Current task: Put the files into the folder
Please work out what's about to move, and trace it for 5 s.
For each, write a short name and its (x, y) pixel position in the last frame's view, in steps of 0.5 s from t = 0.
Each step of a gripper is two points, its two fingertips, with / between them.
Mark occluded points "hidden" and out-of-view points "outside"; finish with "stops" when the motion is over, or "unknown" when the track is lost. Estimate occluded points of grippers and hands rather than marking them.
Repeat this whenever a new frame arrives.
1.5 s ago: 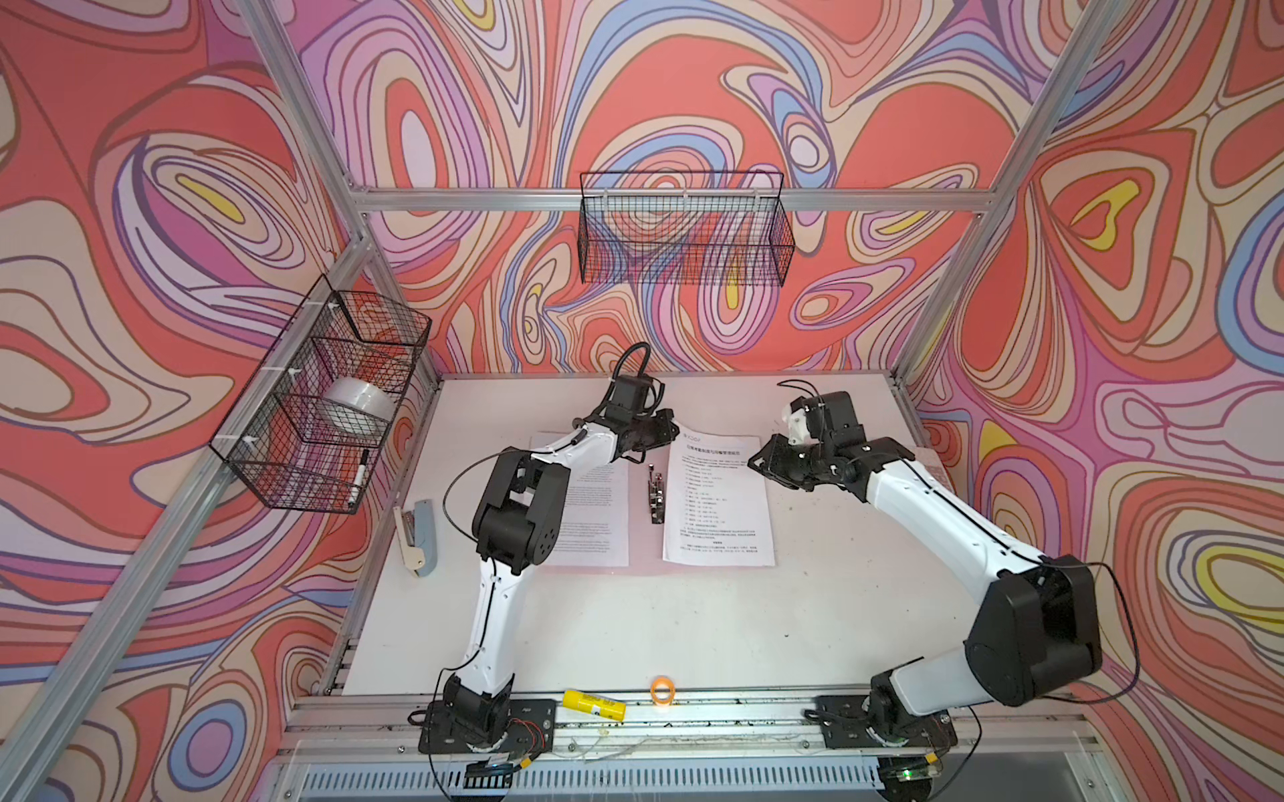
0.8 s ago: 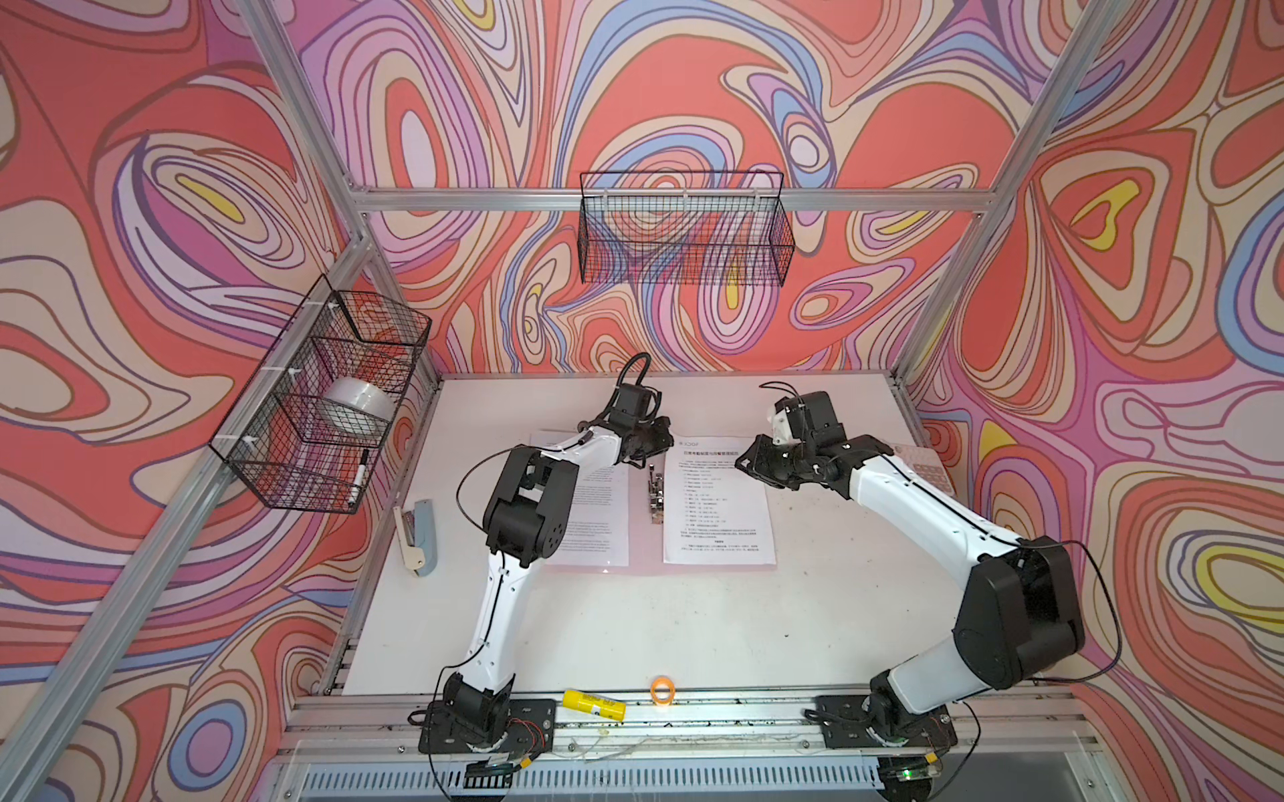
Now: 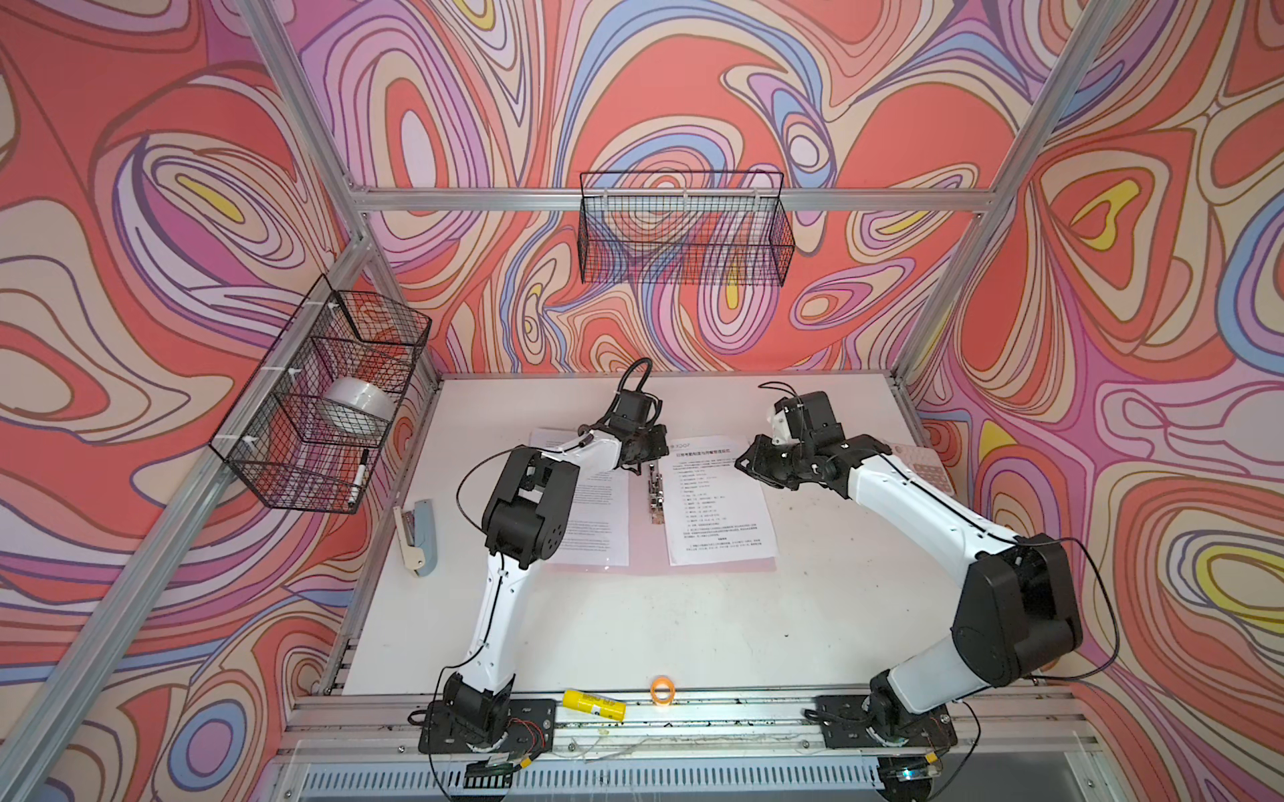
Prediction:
robot's left gripper: (662, 446)/(662, 445) (659, 444)/(660, 444) (662, 444)/(663, 444) (636, 441)/(670, 441) (553, 413)/(598, 406) (509, 479)/(552, 464) (508, 477)/(551, 462) (505, 481)/(544, 464) (523, 480)/(545, 465) (534, 461)/(536, 460) (545, 456)/(545, 456)
robot's right gripper: (735, 464)/(744, 468) (732, 465)/(741, 469) (731, 465)/(740, 469) (731, 465)/(740, 469) (715, 476)/(725, 480) (710, 496)/(720, 500) (713, 515)/(722, 519) stops

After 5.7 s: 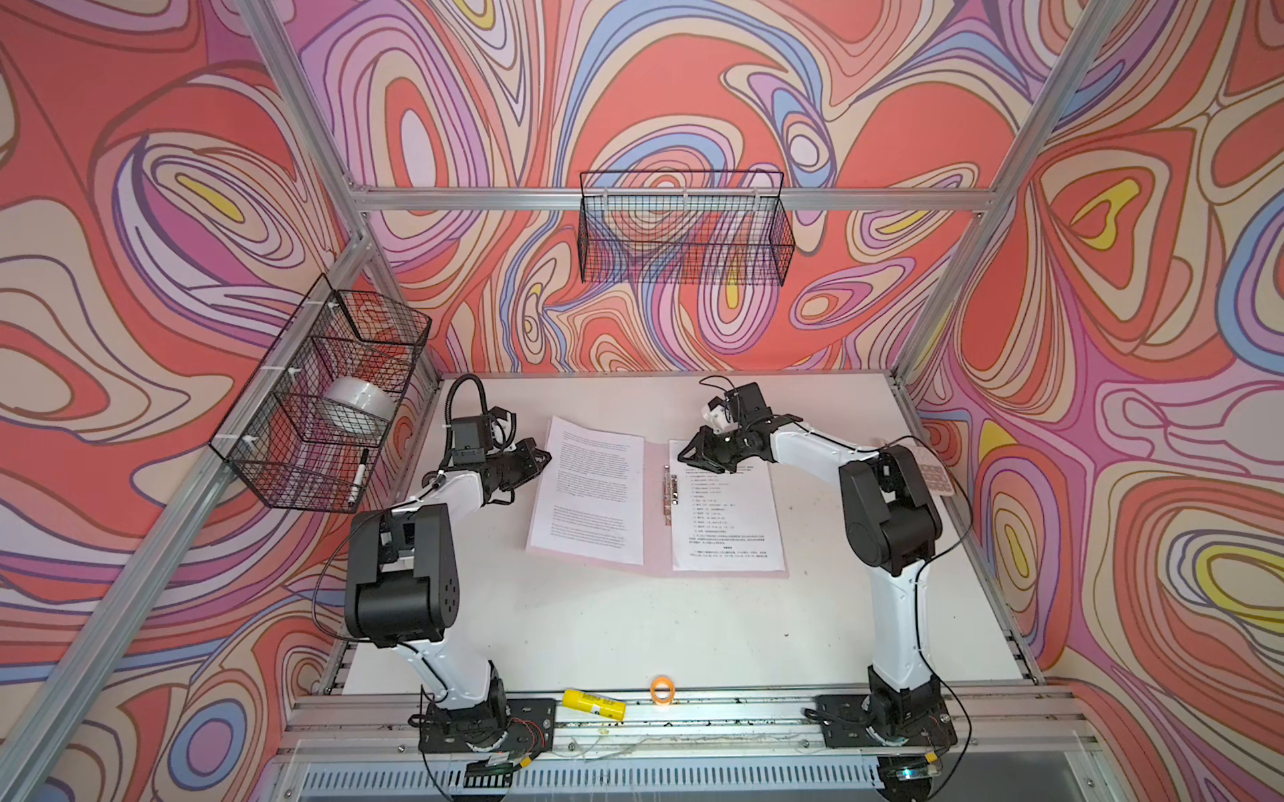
robot's right gripper: (678, 458)/(686, 462) (667, 458)/(675, 462) (668, 462)/(675, 465) (662, 468)/(669, 471) (656, 465)/(663, 468) (653, 468)/(659, 470) (651, 475)/(658, 477) (664, 459)/(671, 462) (674, 482)/(679, 486) (674, 493)/(679, 498) (674, 511)/(678, 516)

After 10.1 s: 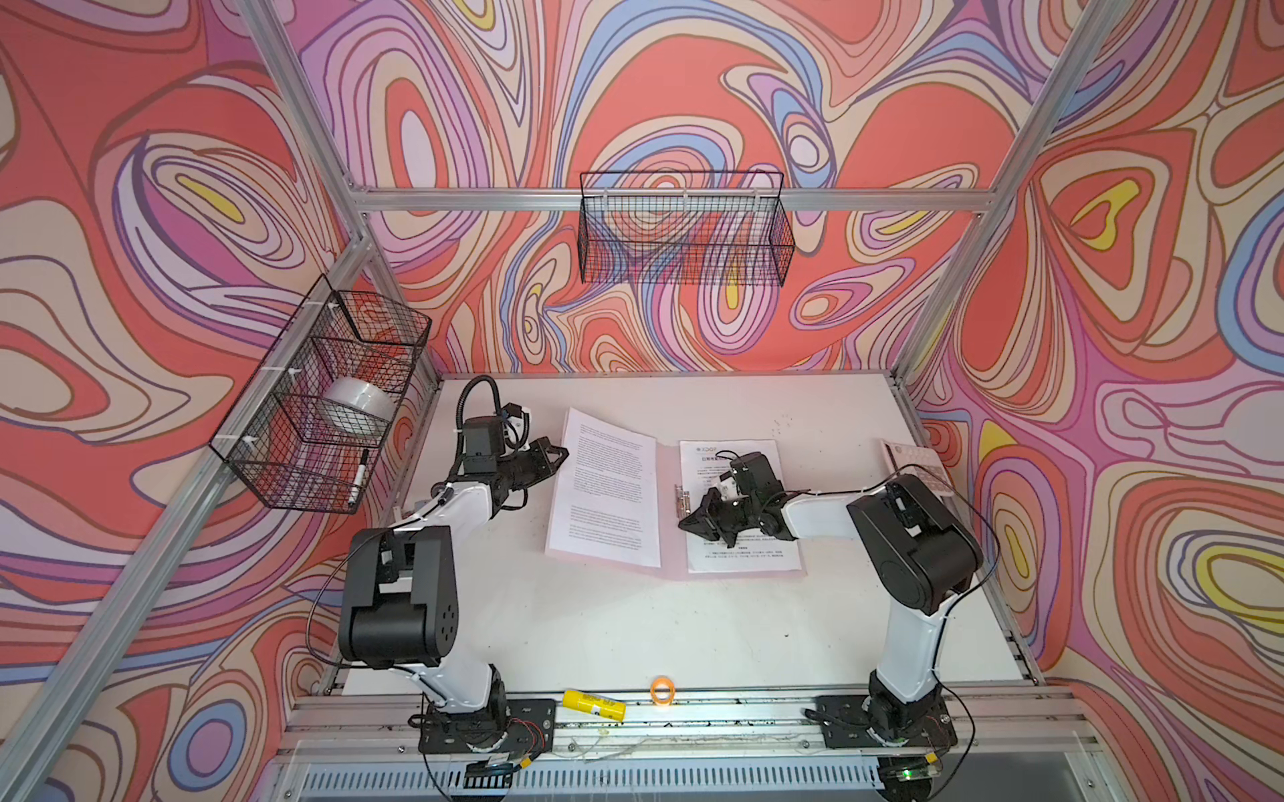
printed sheet with bold heading: (738, 505) (737, 505) (735, 504) (736, 504) (743, 505) (736, 505) (729, 505) (720, 502) stops
robot's left gripper: (565, 453)/(566, 453) (571, 447)/(572, 447) (571, 443)/(572, 443) (573, 443)/(573, 443) (575, 447)/(575, 446) (575, 448)/(575, 448) (574, 445)/(574, 445) (572, 428)/(572, 428) (575, 432)/(575, 432) (575, 434)/(587, 427) (601, 421)/(611, 412)
robot's right gripper: (682, 527)/(682, 527) (680, 526)/(680, 526) (672, 521)/(672, 521) (670, 511)/(675, 525) (677, 511)/(686, 524) (694, 511)/(705, 523) (725, 500)/(737, 510) (771, 500)/(786, 510) (774, 524)/(790, 533) (759, 526)/(773, 536) (748, 524)/(760, 533)

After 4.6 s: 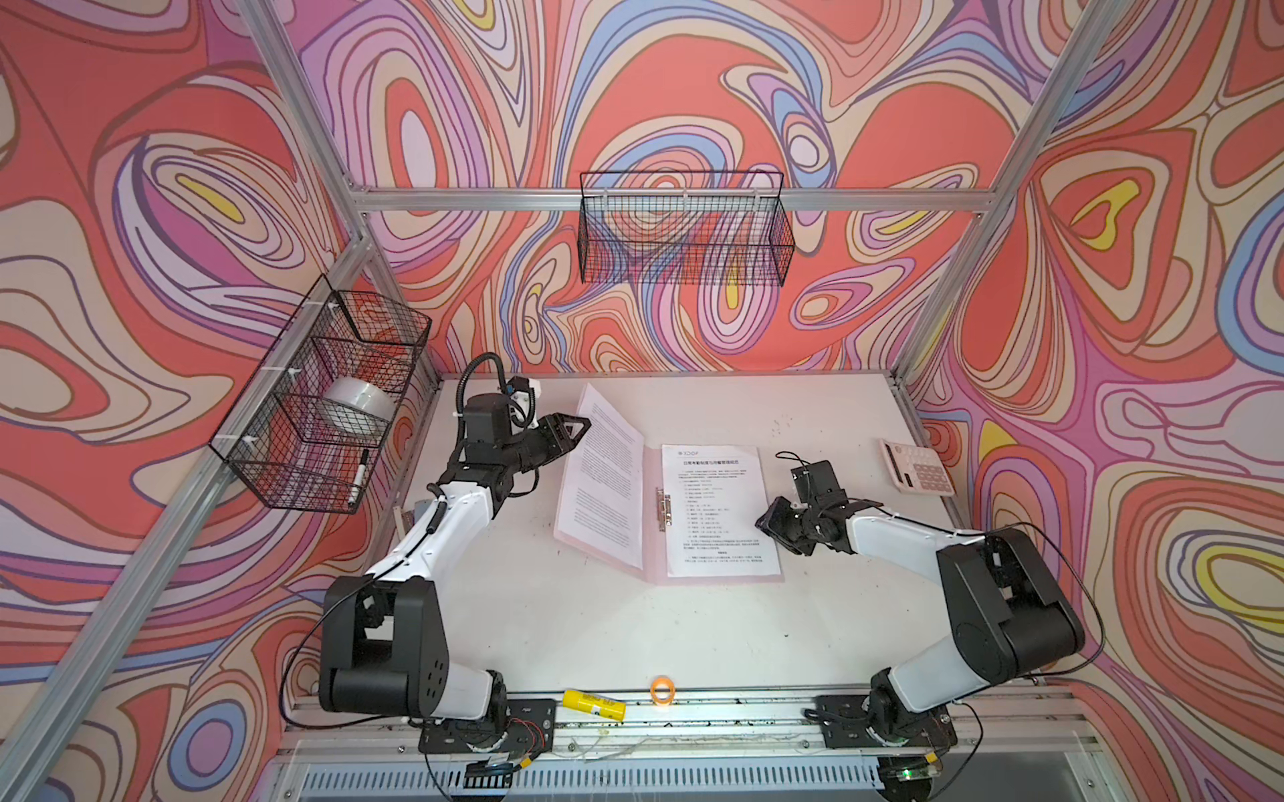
pink folder: (660, 499) (667, 498) (678, 500) (690, 504) (701, 509) stops
robot's left gripper: (578, 431)/(589, 424) (608, 419)/(617, 409) (672, 440)/(680, 434) (693, 461)/(704, 458) (704, 492)/(717, 490) (695, 495)/(708, 494) (687, 482)/(703, 481) (669, 476)/(691, 477) (609, 443)/(650, 447) (541, 469)/(592, 476) (481, 491)/(531, 485)
robot's right gripper: (756, 524)/(771, 534) (747, 524)/(759, 533) (742, 527)/(752, 536) (748, 535)/(760, 545) (773, 507)/(787, 515) (756, 501)/(768, 508) (731, 494)/(741, 501) (726, 484)/(737, 491) (718, 455)/(742, 464) (703, 461)/(746, 463) (723, 465)/(770, 461)

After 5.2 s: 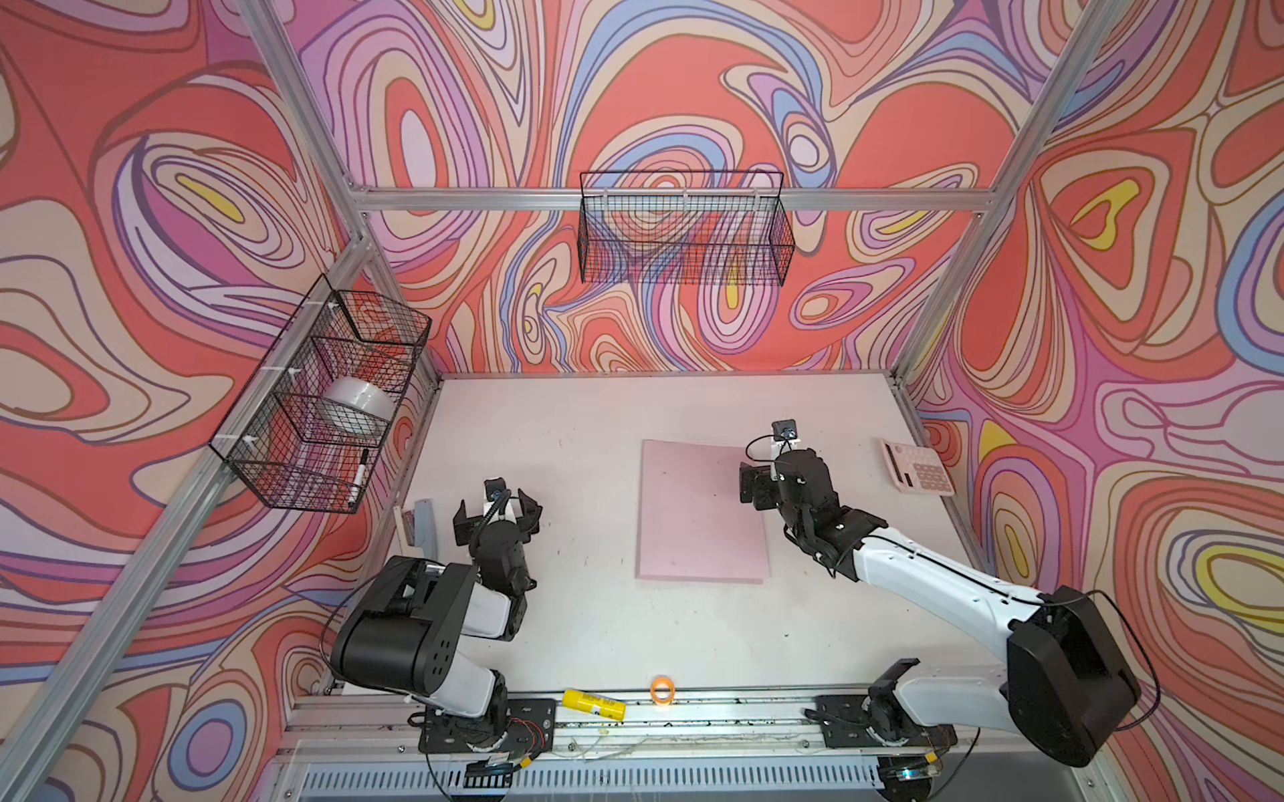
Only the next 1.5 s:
robot's right gripper: (743, 465)/(792, 458) (812, 458)/(861, 464) stops

